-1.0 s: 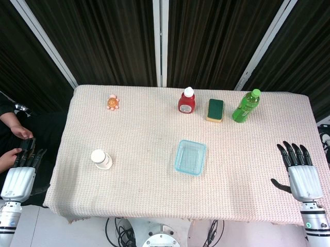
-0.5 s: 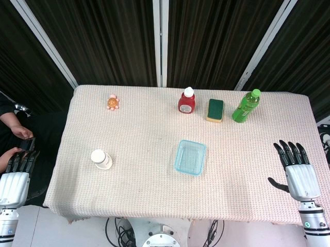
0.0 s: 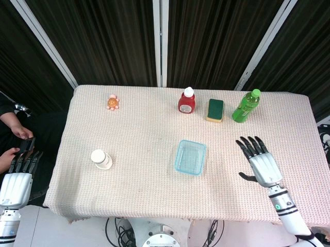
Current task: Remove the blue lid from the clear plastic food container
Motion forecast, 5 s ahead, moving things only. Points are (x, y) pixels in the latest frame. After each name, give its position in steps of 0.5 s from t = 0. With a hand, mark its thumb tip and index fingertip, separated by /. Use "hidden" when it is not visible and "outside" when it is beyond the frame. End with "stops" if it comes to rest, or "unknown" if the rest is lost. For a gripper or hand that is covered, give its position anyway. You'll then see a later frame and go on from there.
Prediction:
blue plastic lid: (190, 157) (184, 157) (174, 156) (174, 156) (173, 156) (175, 158) stops
clear plastic food container: (190, 158) (184, 158) (174, 157) (174, 157) (173, 157) (175, 159) stops
left robot hand: (47, 190)/(43, 152) (46, 192)/(41, 154) (46, 192)/(42, 154) (48, 190)/(43, 154) (49, 188)/(45, 153) (52, 187)/(50, 152) (86, 179)/(96, 146) (132, 175)/(151, 146) (154, 171)/(173, 144) (159, 171)/(177, 143) (160, 172)/(178, 144)
right robot hand: (239, 173)/(236, 140) (195, 169)/(183, 141) (168, 171)/(152, 145) (169, 162)/(155, 139) (182, 142)/(169, 127) (194, 146)/(181, 132) (200, 150)/(193, 124) (218, 158)/(215, 129) (222, 163)/(220, 134) (223, 165)/(221, 136) (221, 169)/(217, 141)
human hand on the left: (20, 149)/(28, 152) (19, 149)/(32, 149) (19, 149)/(34, 147) stops

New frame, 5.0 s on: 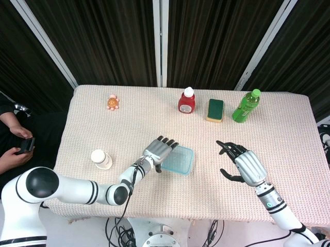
blue plastic lid: (175, 158) (176, 158) (175, 158) (174, 158) (174, 158) (174, 157) (173, 158) (172, 159) (170, 157) (171, 153) (181, 145)
clear plastic food container: (175, 160) (176, 160) (175, 160) (174, 160) (174, 159) (174, 158) (172, 160) (171, 160) (169, 161) (166, 162) (163, 160)
left robot hand: (160, 172)/(178, 144) (162, 171)/(175, 143) (161, 171)/(175, 143) (161, 171)/(175, 144) (160, 171)/(175, 143) (160, 171)/(174, 143) (159, 173)/(174, 145) (159, 173)/(174, 145) (157, 174)/(173, 145) (151, 169)/(168, 139) (143, 163)/(157, 132)
right robot hand: (221, 169)/(217, 141) (200, 178)/(191, 162) (189, 178)/(179, 160) (184, 176)/(174, 160) (184, 174)/(176, 158) (184, 173)/(179, 160) (179, 172)/(177, 162) (178, 173)/(176, 163) (178, 166)/(179, 162) (180, 163)/(180, 160) (187, 159)/(188, 156)
human hand on the left: (21, 149)/(34, 147) (21, 150)/(34, 147) (20, 151)/(34, 148) (21, 150)/(34, 149) (22, 150)/(33, 151) (23, 147)/(33, 151) (21, 149)/(33, 150) (22, 147)/(34, 149) (22, 146)/(34, 154) stops

